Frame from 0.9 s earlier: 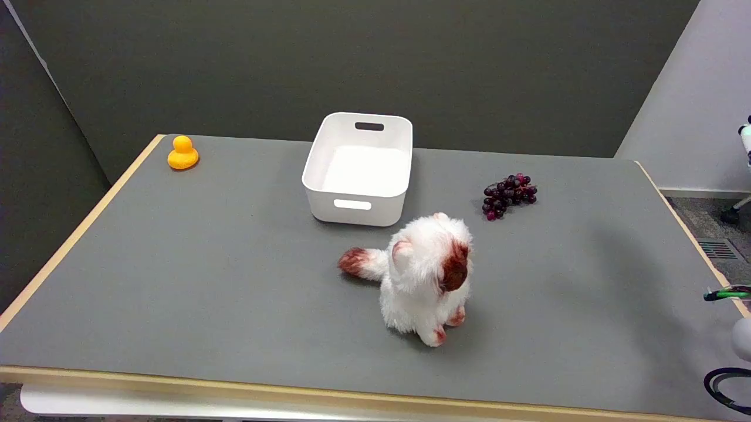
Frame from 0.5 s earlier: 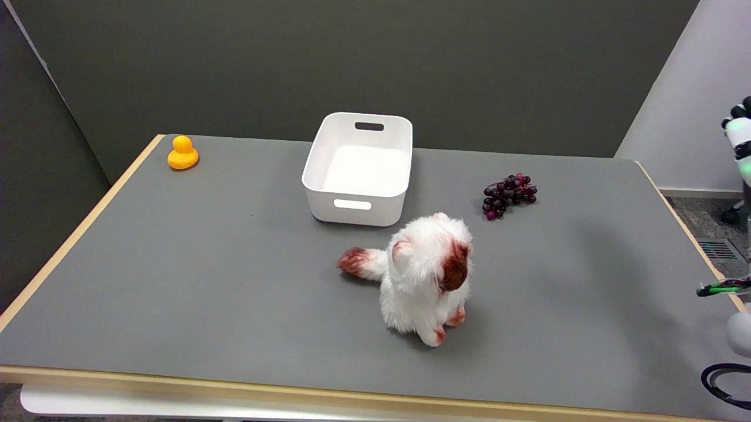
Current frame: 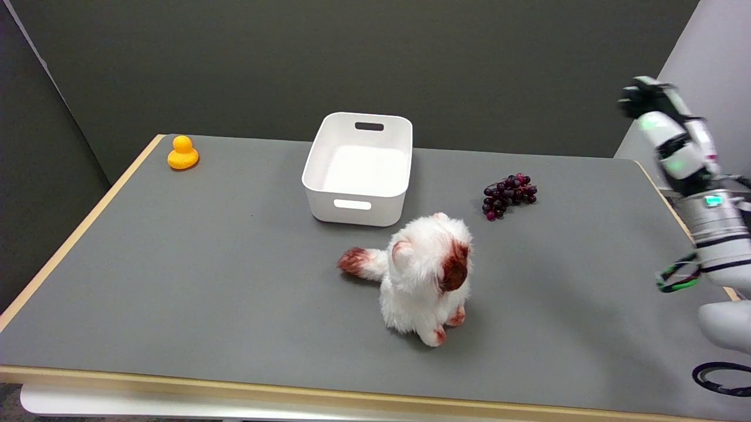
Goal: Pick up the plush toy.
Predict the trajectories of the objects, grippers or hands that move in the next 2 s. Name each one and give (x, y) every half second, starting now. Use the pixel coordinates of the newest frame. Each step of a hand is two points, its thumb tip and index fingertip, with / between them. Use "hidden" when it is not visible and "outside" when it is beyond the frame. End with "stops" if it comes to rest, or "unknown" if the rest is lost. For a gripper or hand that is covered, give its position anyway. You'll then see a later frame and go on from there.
white five-fingered robot hand: (643, 118)/(635, 81) (507, 183)/(468, 141) (476, 223)/(439, 177) (445, 264)/(410, 214) (426, 288)/(393, 236)

